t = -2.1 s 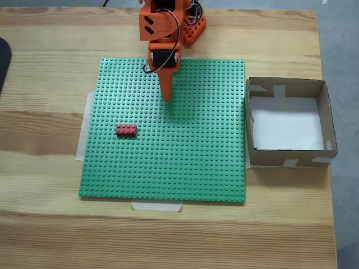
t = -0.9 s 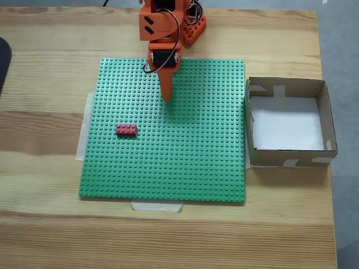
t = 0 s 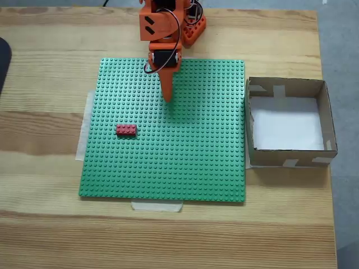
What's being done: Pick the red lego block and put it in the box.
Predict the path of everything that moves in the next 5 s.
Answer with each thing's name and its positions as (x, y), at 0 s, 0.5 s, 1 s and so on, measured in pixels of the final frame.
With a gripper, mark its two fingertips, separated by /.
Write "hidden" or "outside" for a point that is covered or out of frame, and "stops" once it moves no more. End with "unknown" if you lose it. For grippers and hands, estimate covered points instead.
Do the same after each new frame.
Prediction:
orange gripper: (167, 101)/(167, 99) (167, 101)/(167, 99) (167, 101)/(167, 99) (167, 100)/(167, 97) (165, 95)/(165, 92) (153, 92)/(153, 90) (136, 92)/(137, 90) (126, 107)/(127, 102) (126, 121)/(128, 108) (122, 128)/(127, 113) (121, 133)/(125, 118)

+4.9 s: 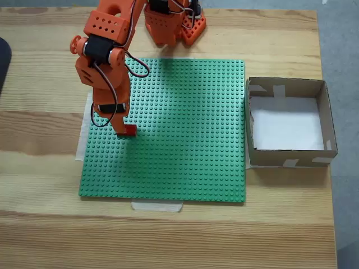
red lego block: (126, 130) (126, 130) (126, 130) (126, 130) (126, 130) (127, 130) (127, 130) (132, 131) (165, 126) (229, 107) (261, 99)
orange gripper: (121, 133)/(125, 118) (121, 135)/(126, 121) (122, 138)/(126, 124) (123, 138)/(126, 125) (123, 138)/(126, 126) (123, 138)/(126, 126) (123, 138)/(126, 127) (128, 137)/(130, 127) (162, 132)/(163, 122) (232, 112)/(227, 103) (265, 104)/(259, 96)

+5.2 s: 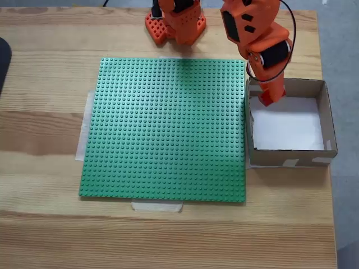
red lego block: (272, 96) (291, 98) (296, 99) (295, 102) (292, 103) (288, 114) (284, 127) (283, 131) stops
orange gripper: (277, 101)/(270, 93) (297, 102)/(289, 95) (301, 104)/(294, 96) (300, 106)/(293, 98) (296, 107)/(289, 100) (285, 100)/(278, 93) (271, 91)/(264, 83) (246, 86)/(241, 80) (218, 83)/(215, 80) (189, 81)/(189, 79) (170, 92)/(170, 90)

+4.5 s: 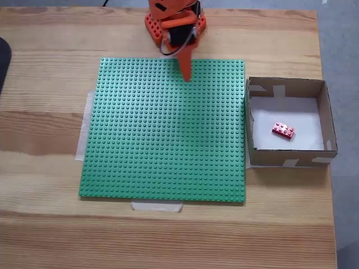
orange gripper: (187, 81)/(187, 79) (169, 92)/(169, 90) (166, 98)/(166, 96) (166, 101)/(166, 99) stops

